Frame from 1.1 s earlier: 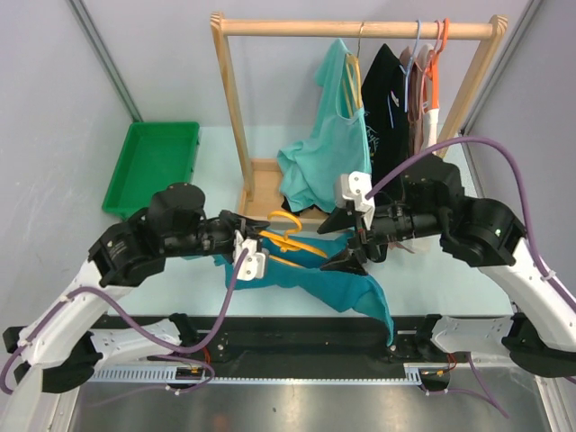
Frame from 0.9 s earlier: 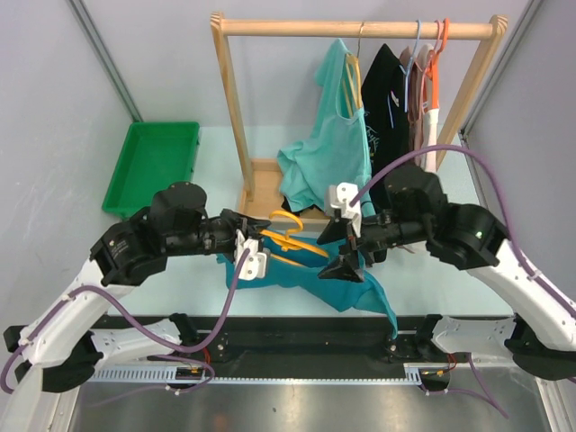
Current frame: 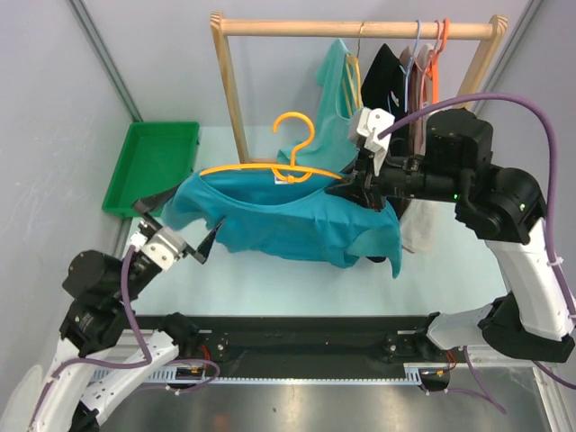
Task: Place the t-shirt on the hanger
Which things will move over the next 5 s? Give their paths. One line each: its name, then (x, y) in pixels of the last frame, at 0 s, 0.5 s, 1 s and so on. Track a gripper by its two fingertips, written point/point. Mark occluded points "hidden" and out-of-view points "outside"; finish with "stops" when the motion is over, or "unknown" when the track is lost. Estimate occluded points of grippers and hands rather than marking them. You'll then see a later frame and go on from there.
teal t-shirt: (286, 217) (290, 200) (292, 183) (295, 167) (298, 152) (307, 157) (307, 148) (306, 137) (306, 129) stops
yellow-orange plastic hanger: (290, 168) (299, 146) (308, 125) (315, 114) (326, 104) (325, 105) (320, 91) (321, 77) (322, 63) stops
robot's left gripper: (192, 181)/(227, 214) (245, 234)/(260, 265) (303, 272)/(305, 306) (315, 242)/(331, 268) (304, 222)/(304, 222) (286, 165)/(286, 165) (264, 189)/(281, 214) (256, 200)/(273, 230) (254, 199)/(271, 229) (249, 202)/(266, 232) (241, 205)/(261, 236)
robot's right gripper: (327, 186)/(328, 182) (342, 158)/(344, 154) (341, 153)/(343, 150) (345, 144)/(347, 141) (354, 140)/(357, 137) (358, 149)/(361, 147) (338, 124)/(341, 122) (348, 117)/(351, 116) (346, 93)/(349, 91) (340, 93)/(343, 92) (337, 124)/(367, 108)

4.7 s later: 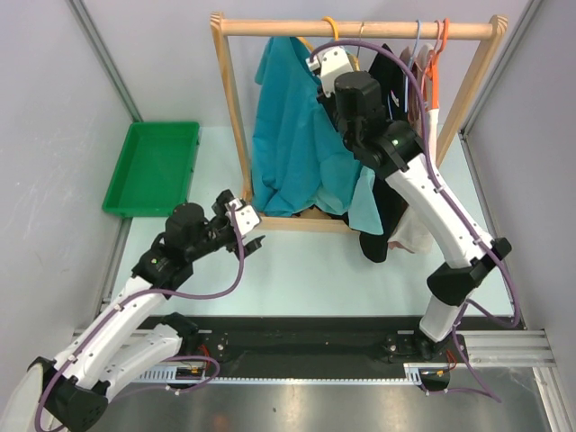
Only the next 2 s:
robot's left gripper: (246, 204)/(264, 235) (237, 207)/(258, 236) (226, 197)/(251, 224) (199, 188)/(229, 210) (193, 220)/(222, 238)
robot's right gripper: (340, 103)/(349, 98) (340, 130)/(379, 107) (357, 147)/(396, 117) (409, 184)/(451, 157) (419, 243)/(458, 222)

